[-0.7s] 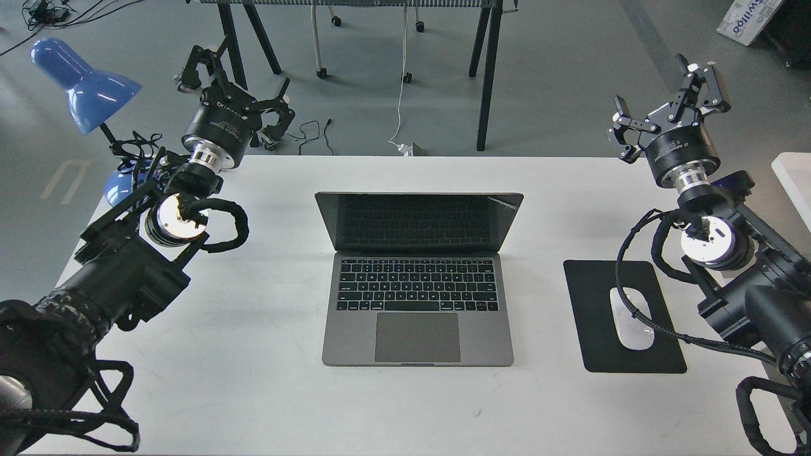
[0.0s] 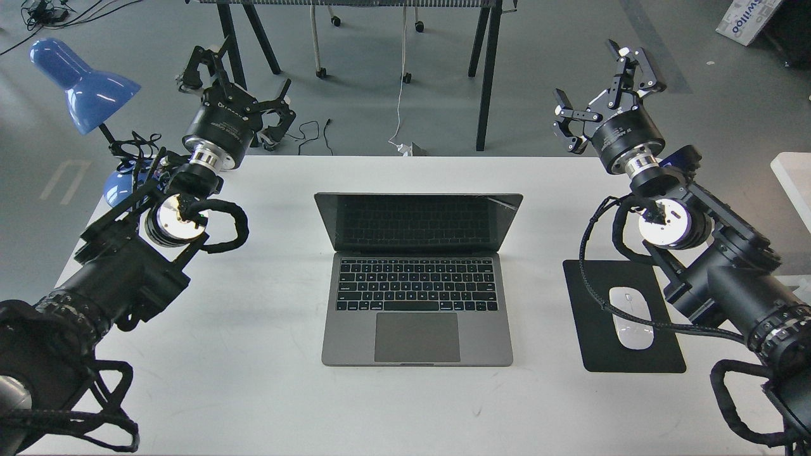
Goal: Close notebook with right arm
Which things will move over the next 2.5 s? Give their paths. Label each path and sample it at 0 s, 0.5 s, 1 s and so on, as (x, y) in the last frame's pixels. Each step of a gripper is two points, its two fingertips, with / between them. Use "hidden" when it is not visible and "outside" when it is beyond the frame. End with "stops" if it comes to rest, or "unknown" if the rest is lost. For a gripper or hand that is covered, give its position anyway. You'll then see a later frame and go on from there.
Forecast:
grey laptop: (418, 279) (418, 279) (417, 301) (417, 308) stops
robot's right gripper: (608, 44)/(559, 89) (526, 78)/(489, 126) (499, 136)/(471, 185) (472, 209)/(465, 257) (465, 255)/(469, 298) (472, 257)/(476, 300)

